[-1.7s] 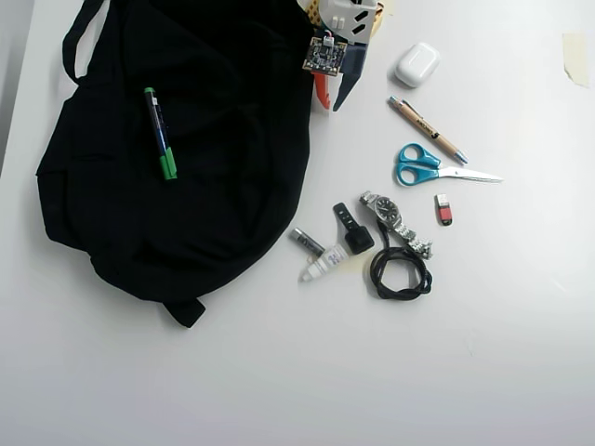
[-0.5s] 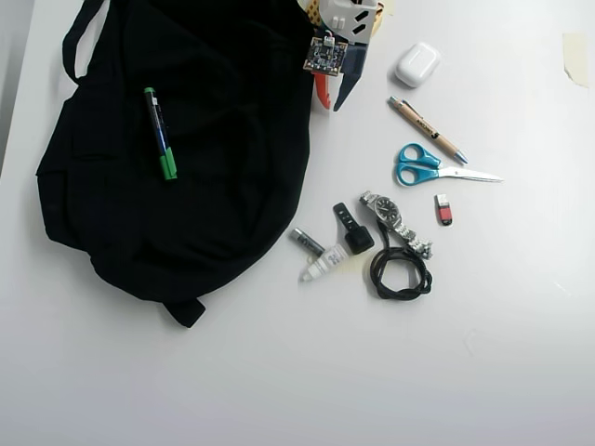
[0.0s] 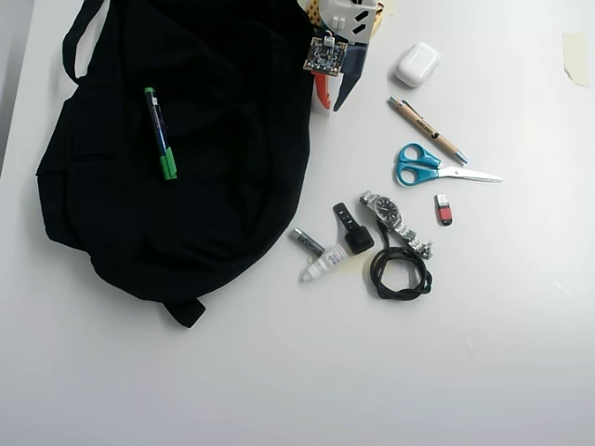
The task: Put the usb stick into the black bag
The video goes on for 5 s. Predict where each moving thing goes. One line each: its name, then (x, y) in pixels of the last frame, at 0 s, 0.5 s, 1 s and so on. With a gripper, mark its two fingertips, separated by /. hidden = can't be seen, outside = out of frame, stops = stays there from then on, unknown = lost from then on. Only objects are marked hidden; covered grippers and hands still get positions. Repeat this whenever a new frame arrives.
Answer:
gripper with orange and dark blue fingers: (328, 109)/(335, 111) (328, 109)/(335, 111) (328, 109)/(335, 111) (333, 109)/(340, 111) (348, 103)/(357, 104) (349, 76)/(360, 77) (409, 129)/(432, 124) (416, 179)/(456, 169) (424, 191)/(464, 181) (433, 196)/(472, 185) (429, 203)/(468, 192)

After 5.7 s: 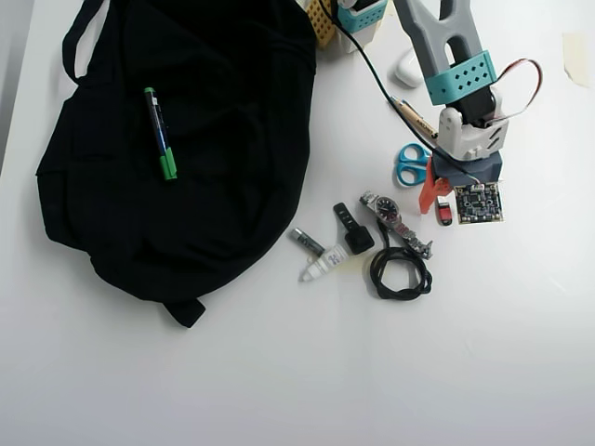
red and black USB stick: (443, 209) (443, 209) (443, 209) (443, 209) hidden hidden hidden (468, 162) stops
gripper with orange and dark blue fingers: (423, 213)/(462, 202) (430, 224)/(468, 206) (435, 223)/(473, 204) (437, 221)/(475, 203) (451, 214)/(475, 202) (469, 202)/(477, 196) (465, 183)/(487, 174) (461, 164)/(497, 151) (458, 168)/(493, 153) stops

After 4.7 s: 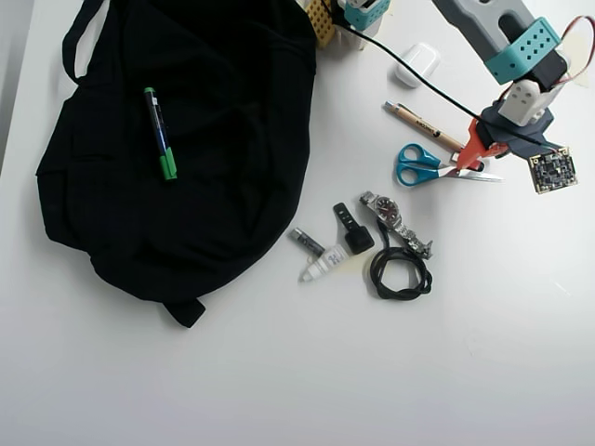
red and black USB stick: (468, 162) (468, 162) (469, 159) (471, 156) (473, 152) (474, 144) (474, 142) (474, 142) (476, 142) (478, 142) (452, 157)
gripper with orange and dark blue fingers: (457, 170)/(492, 154) (457, 170)/(491, 154) (458, 170)/(489, 151) (459, 170)/(487, 147) (462, 167)/(485, 143) (477, 154)/(485, 139) (480, 151)/(485, 138) (466, 157)/(485, 130) (460, 148)/(485, 126) (467, 145)/(484, 130) (445, 158)/(456, 151)

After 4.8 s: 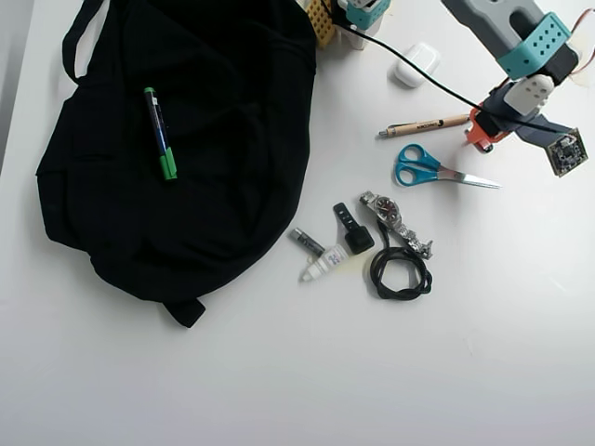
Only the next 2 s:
red and black USB stick: (480, 141) (411, 181) (252, 172) (158, 161) (148, 169)
gripper with orange and dark blue fingers: (471, 143)/(482, 132) (405, 181)/(417, 178) (251, 170)/(260, 176) (223, 137)/(229, 144) (318, 110)/(324, 113)

